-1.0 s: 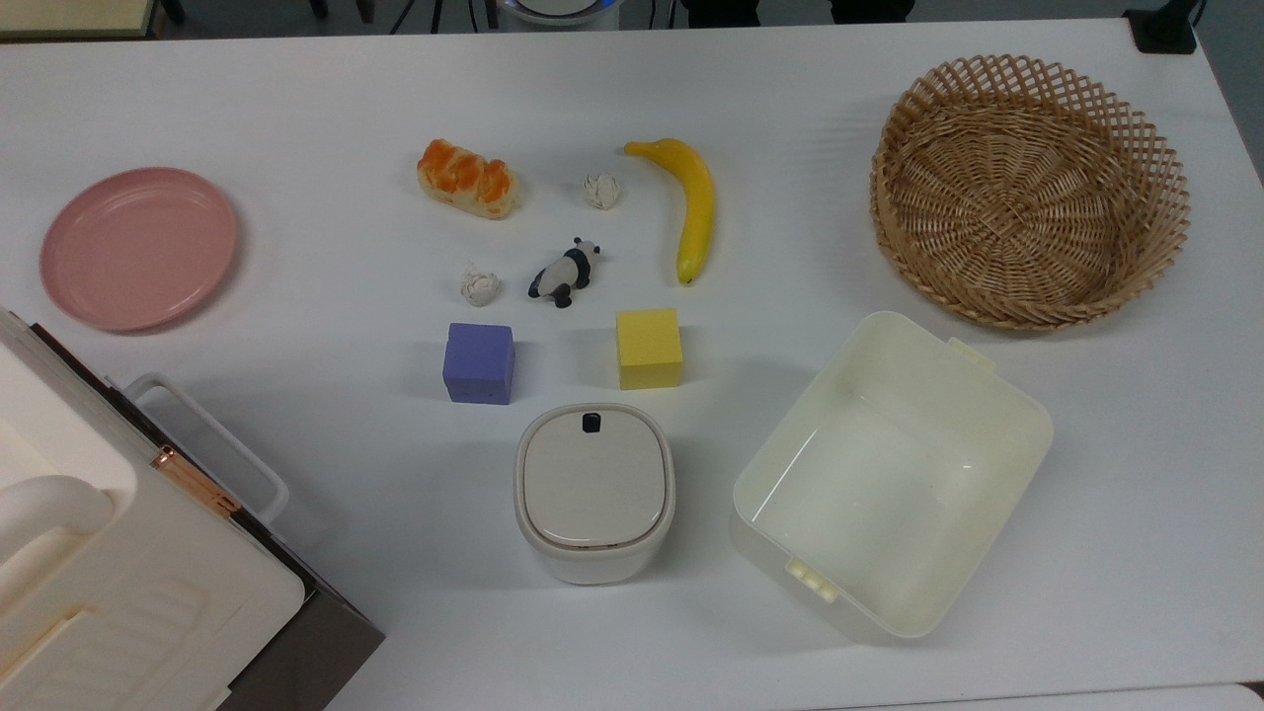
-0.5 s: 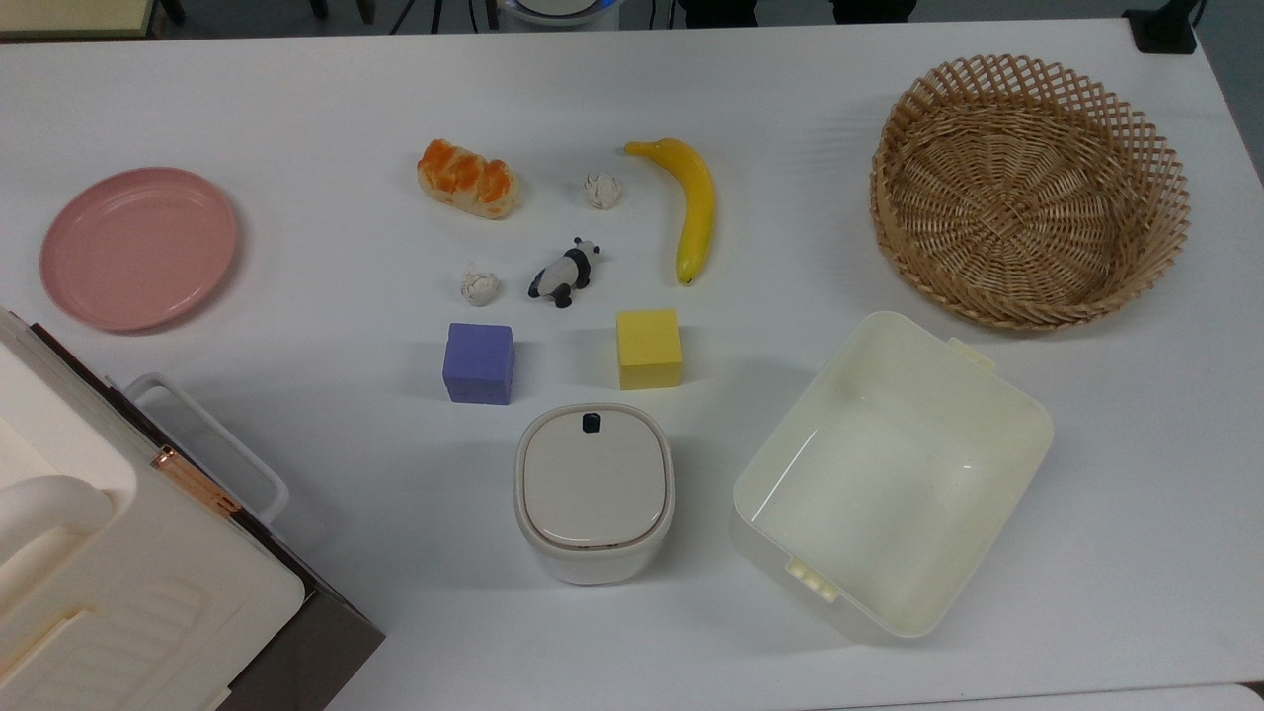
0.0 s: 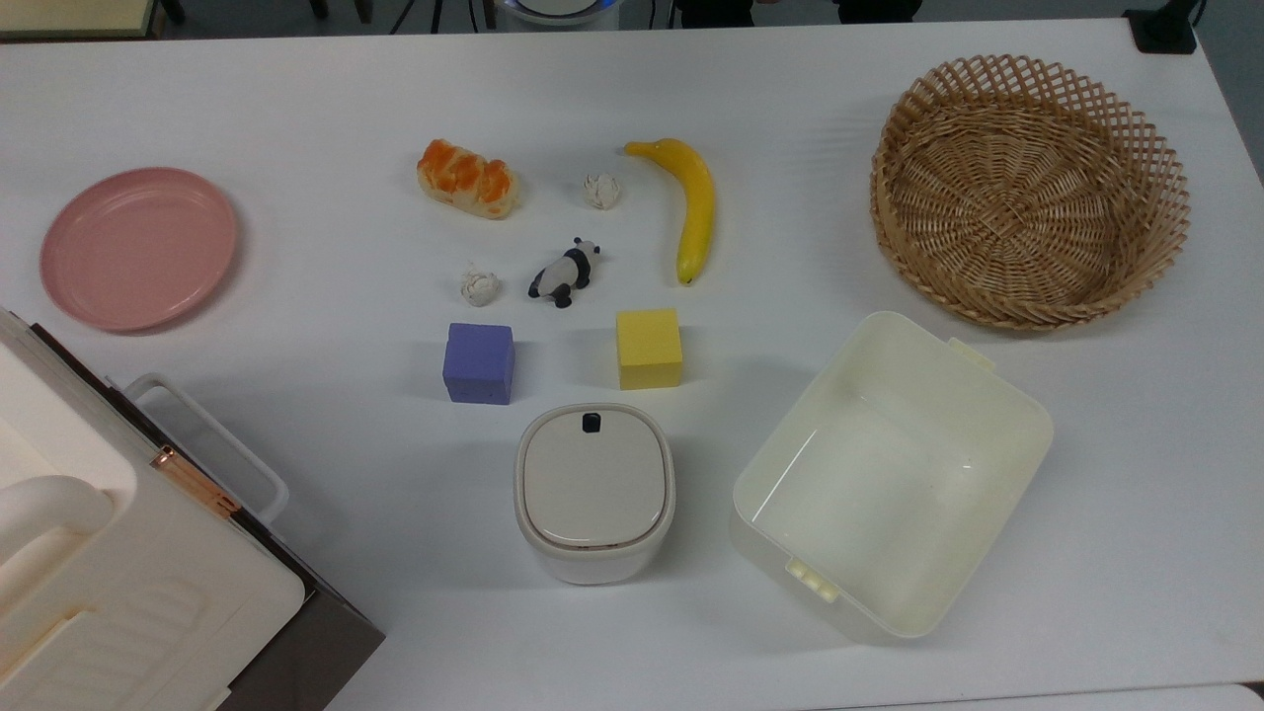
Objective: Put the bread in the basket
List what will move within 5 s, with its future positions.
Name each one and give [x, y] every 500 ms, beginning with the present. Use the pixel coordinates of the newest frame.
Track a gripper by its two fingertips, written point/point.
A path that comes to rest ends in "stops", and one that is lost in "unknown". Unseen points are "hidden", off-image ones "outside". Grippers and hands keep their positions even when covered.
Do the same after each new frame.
golden bread roll: [468, 178] [468, 178] [468, 178] [468, 178] [468, 178] [468, 178] [467, 178] [527, 161] [685, 145] [846, 129] [987, 118]
gripper: [370, 9]/[484, 15] [371, 16]/[485, 9] [390, 14]/outside [423, 80]/[491, 18] [449, 162]/[502, 103] [458, 210]/[508, 155] [470, 211]/[496, 185] [492, 199]/[524, 177] [667, 182]/[706, 167] [857, 149]/[898, 138] [997, 145]/[1047, 132]

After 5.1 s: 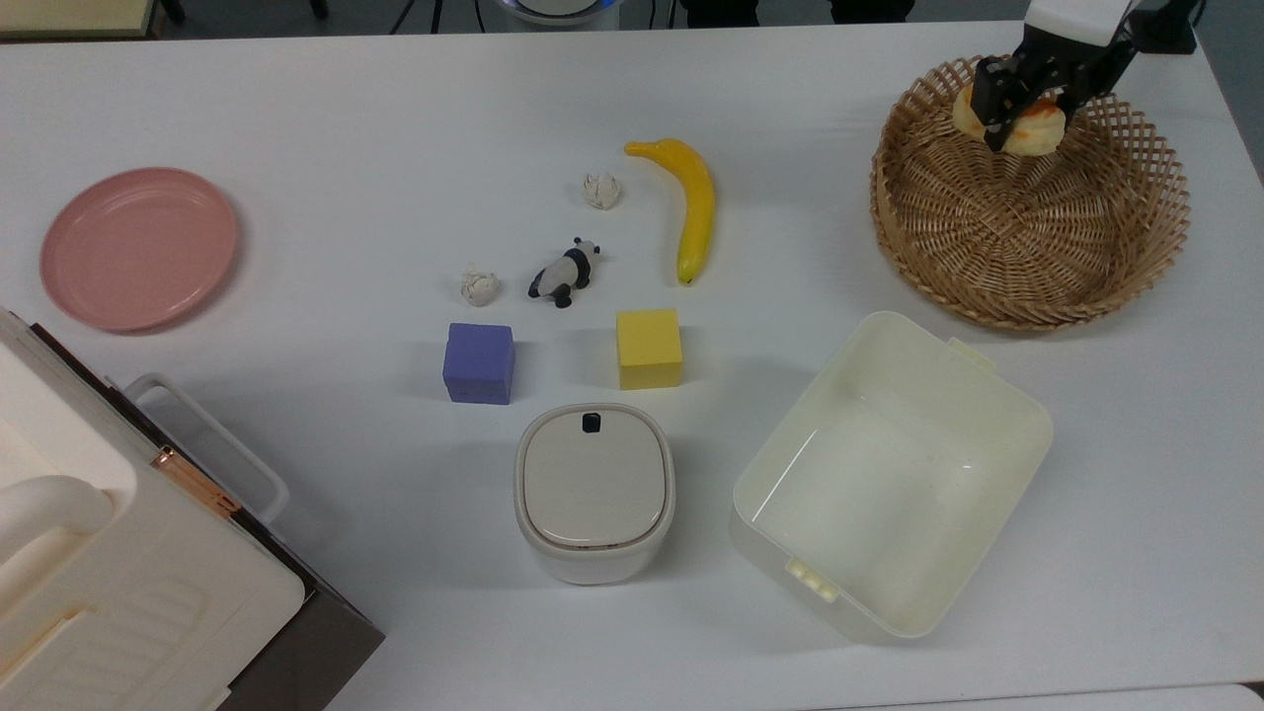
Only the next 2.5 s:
golden bread roll: [1009, 117] [996, 241] [982, 237] stops
gripper: [997, 144]/[1055, 130] [982, 146]/[1067, 127] [876, 179]/[964, 163] [605, 112]/[710, 105] outside outside

